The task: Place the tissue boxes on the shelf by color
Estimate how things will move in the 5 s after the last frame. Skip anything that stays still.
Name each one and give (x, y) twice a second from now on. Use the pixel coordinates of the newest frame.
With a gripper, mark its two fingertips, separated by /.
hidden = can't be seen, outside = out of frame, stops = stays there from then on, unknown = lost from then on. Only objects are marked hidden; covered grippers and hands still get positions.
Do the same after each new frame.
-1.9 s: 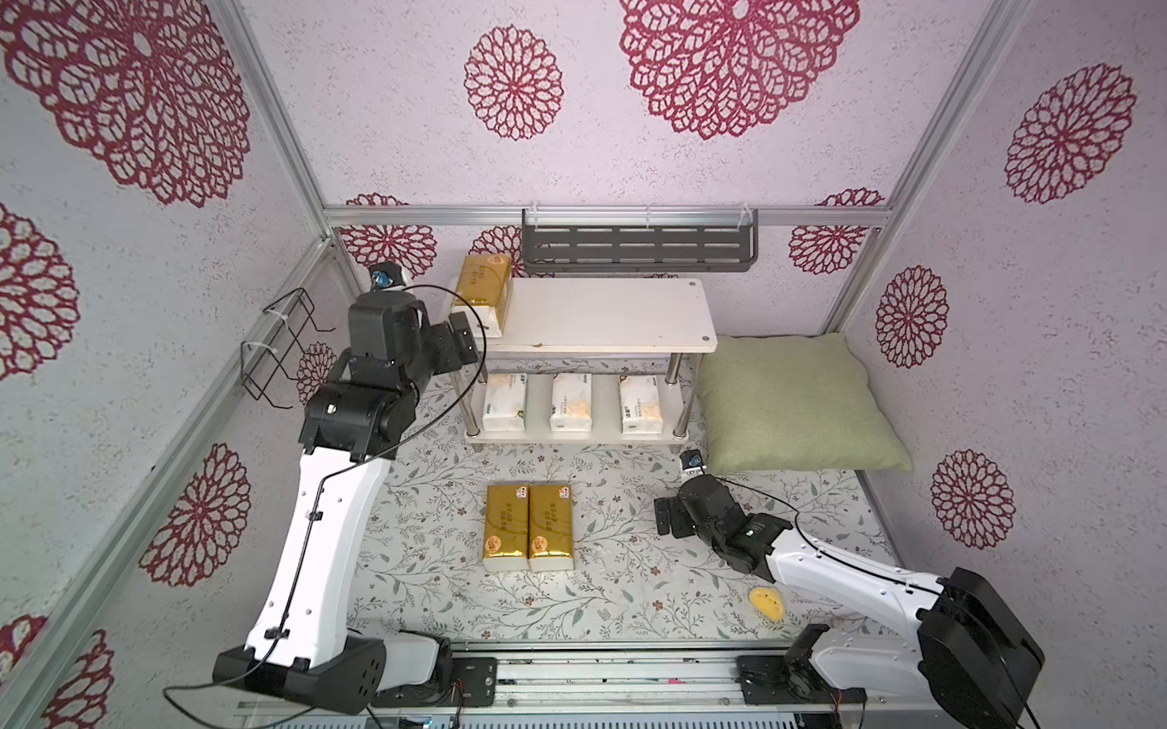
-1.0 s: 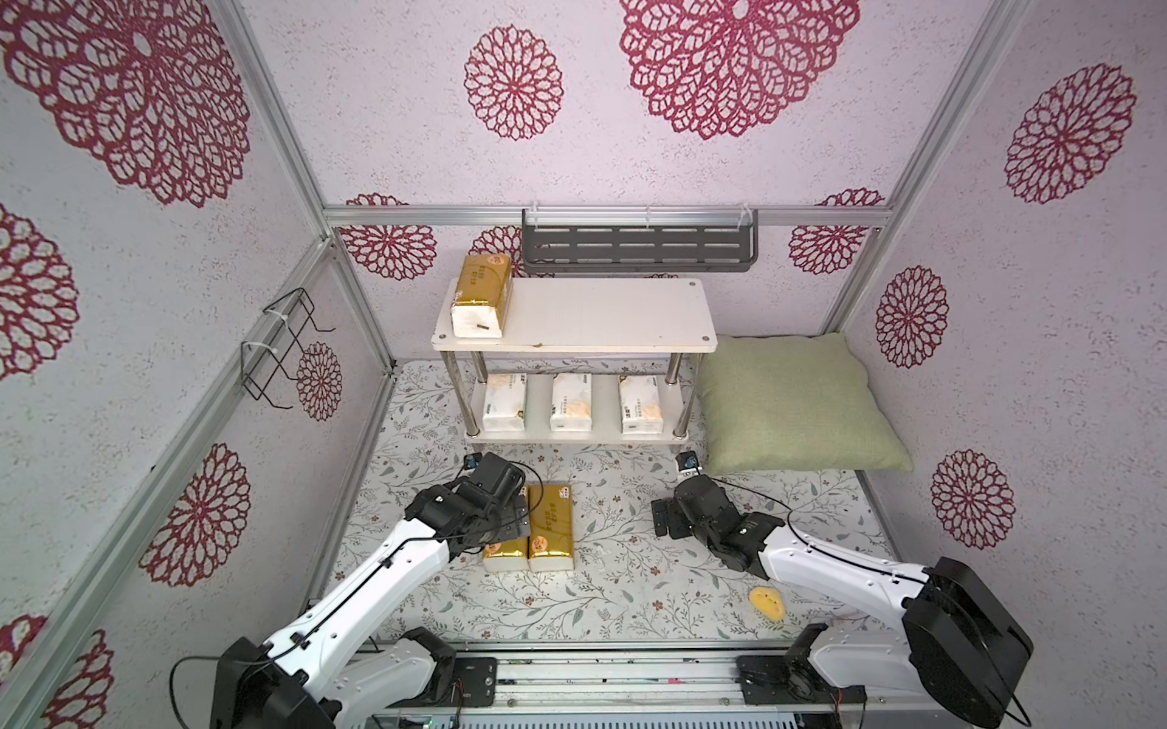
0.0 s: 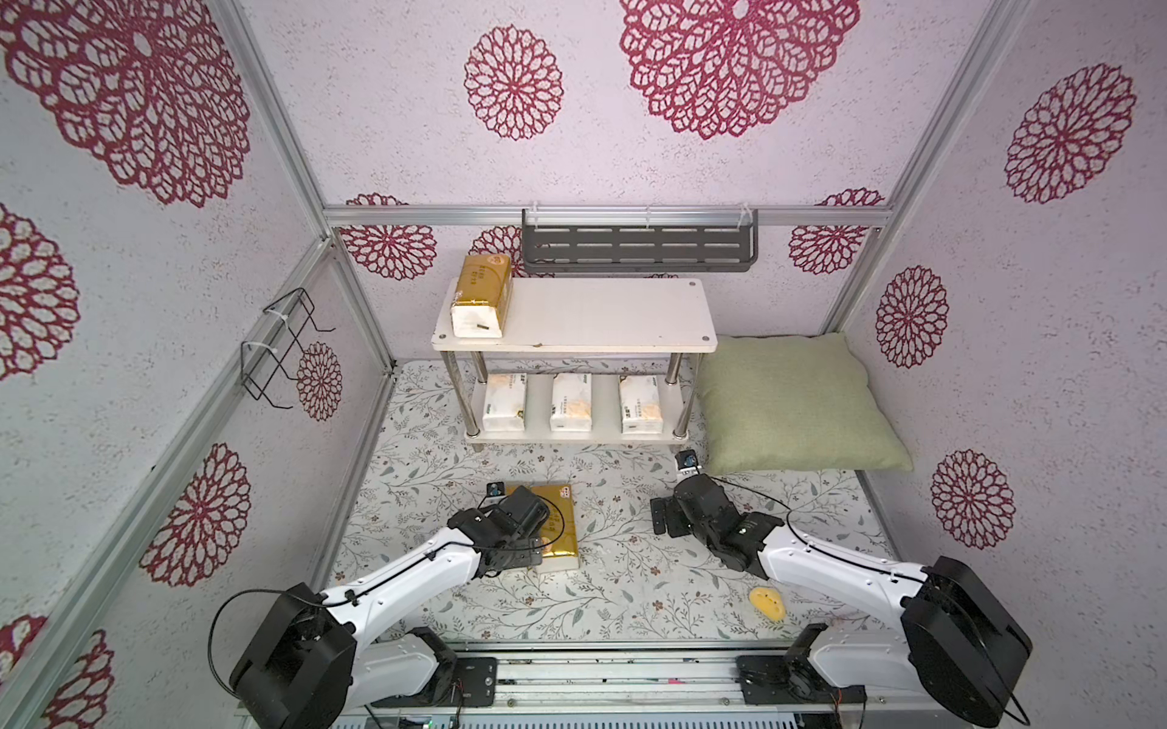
gold tissue box: (507, 527) (507, 527) (507, 527) (507, 527) (507, 527) (507, 513) (525, 477) (552, 430) (557, 360) (562, 289) (565, 279)
robot's left gripper: (481, 556)/(529, 549) (482, 555)/(530, 549) (481, 561)/(528, 551) (485, 560)/(532, 551) (490, 558)/(529, 552) (490, 546)/(529, 539) (496, 523)/(537, 519) (523, 464)/(568, 467) (548, 391)/(597, 398) (534, 323)/(581, 325) (544, 317)/(586, 317)

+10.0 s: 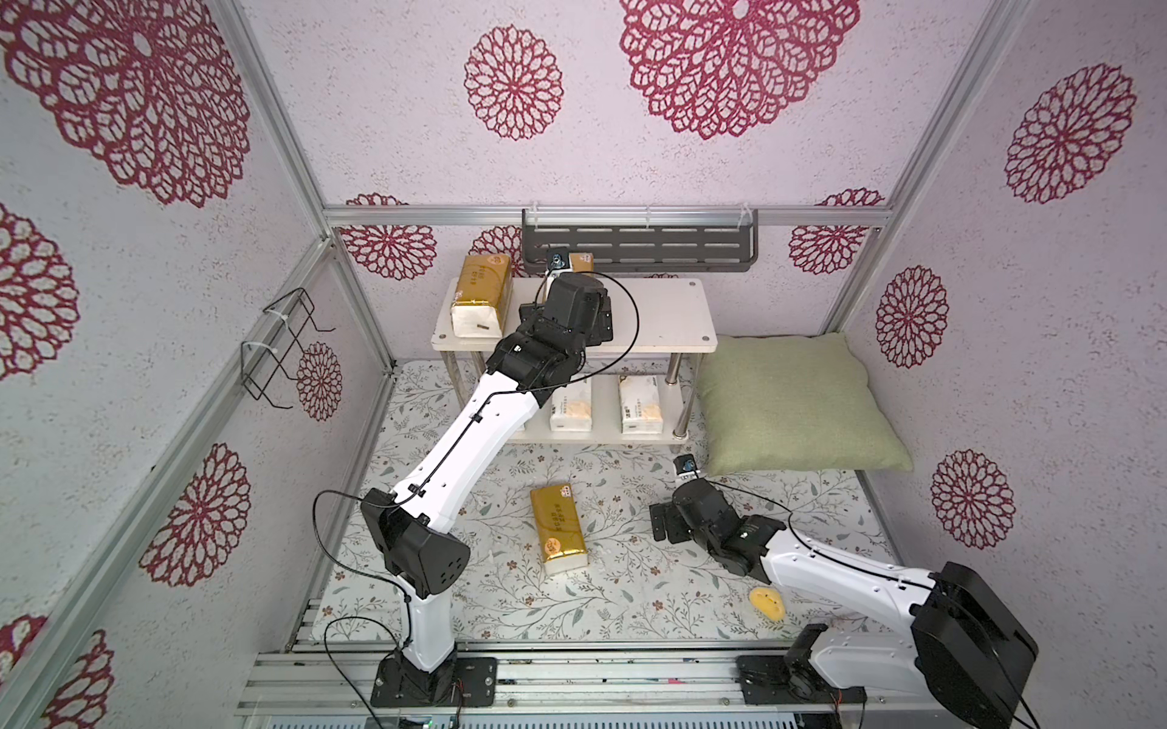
robot's left gripper: (544, 310)/(597, 305) (537, 306)/(591, 300) (522, 296)/(581, 287) (481, 369)/(541, 361) (443, 498)/(495, 481) (442, 528)/(488, 504) stops
robot's right gripper: (651, 510)/(695, 500) (651, 511)/(695, 500) (650, 512)/(695, 502) (643, 519)/(687, 507) (588, 538)/(633, 522) (548, 558)/(593, 537) (540, 561)/(584, 540) (542, 559)/(586, 541) (542, 556)/(585, 540) (543, 552)/(581, 536) (555, 552)/(591, 534)

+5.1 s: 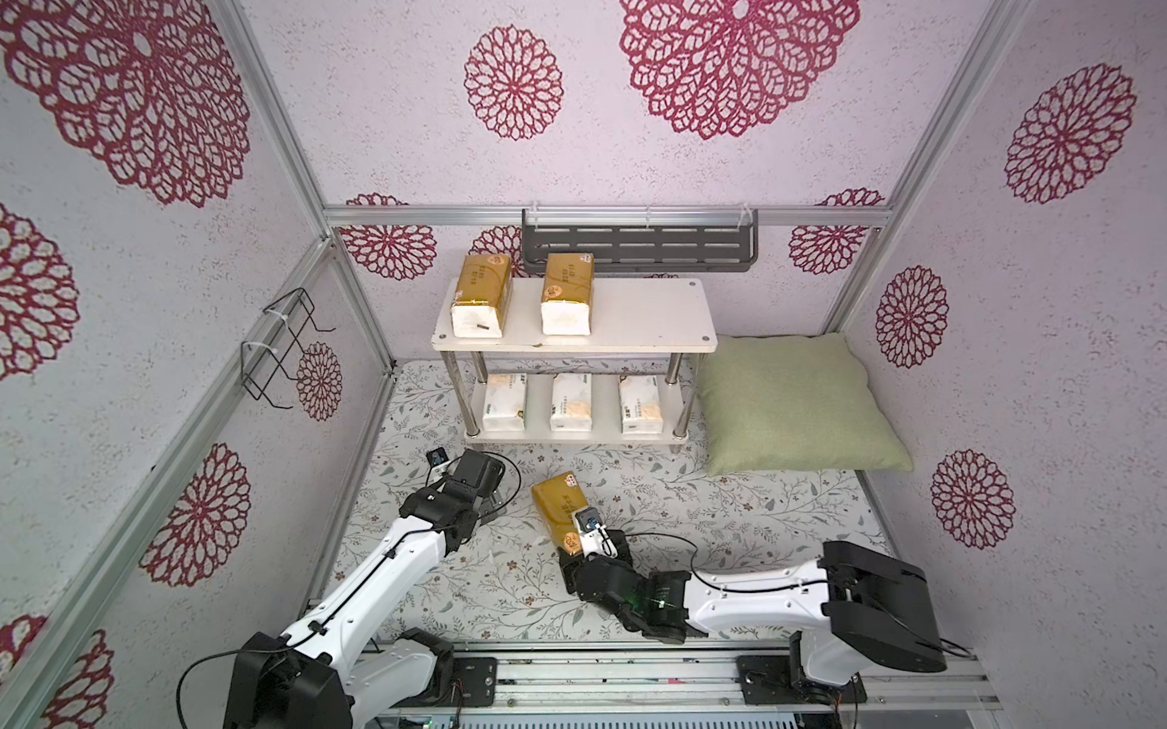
gold tissue box: (571, 519) (615, 477) (656, 395) (672, 318) (653, 280) (651, 290) stops
robot's right gripper: (560, 549)/(595, 531) (605, 509)/(643, 492) (642, 431)/(685, 419) (653, 344)/(696, 340) (637, 304)/(678, 302) (635, 311)/(677, 309) stops

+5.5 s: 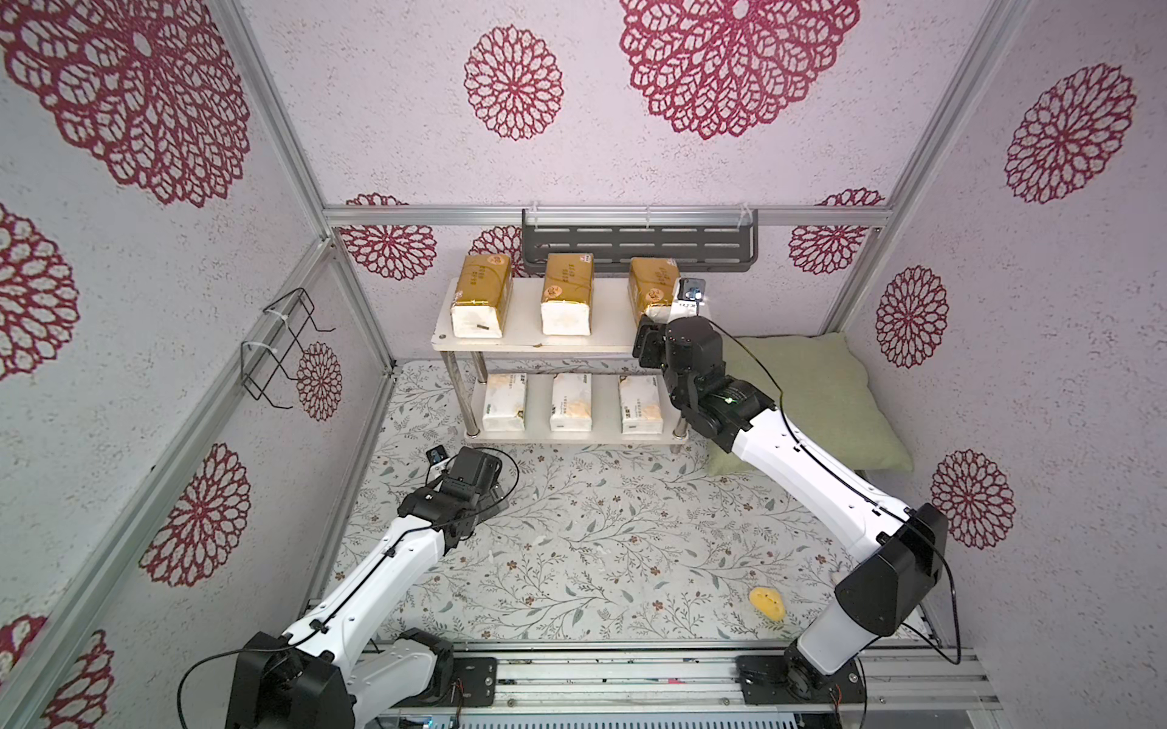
robot's left gripper: (447, 519)/(491, 495) (447, 519)/(491, 495) (447, 519)/(491, 495) (446, 519)/(491, 495) (446, 519)/(491, 495) (446, 518)/(490, 495) (443, 508)/(488, 486) (433, 500)/(478, 479) (413, 497)/(458, 473) (396, 480)/(442, 456) (383, 475)/(428, 455)
robot's right gripper: (644, 317)/(684, 320) (638, 316)/(679, 320) (633, 316)/(682, 322) (630, 313)/(684, 319) (635, 302)/(693, 304) (658, 328)/(718, 322) (666, 452)/(715, 437) (699, 461)/(746, 455) (743, 473)/(792, 478) (761, 464)/(810, 474) (759, 461)/(808, 469)

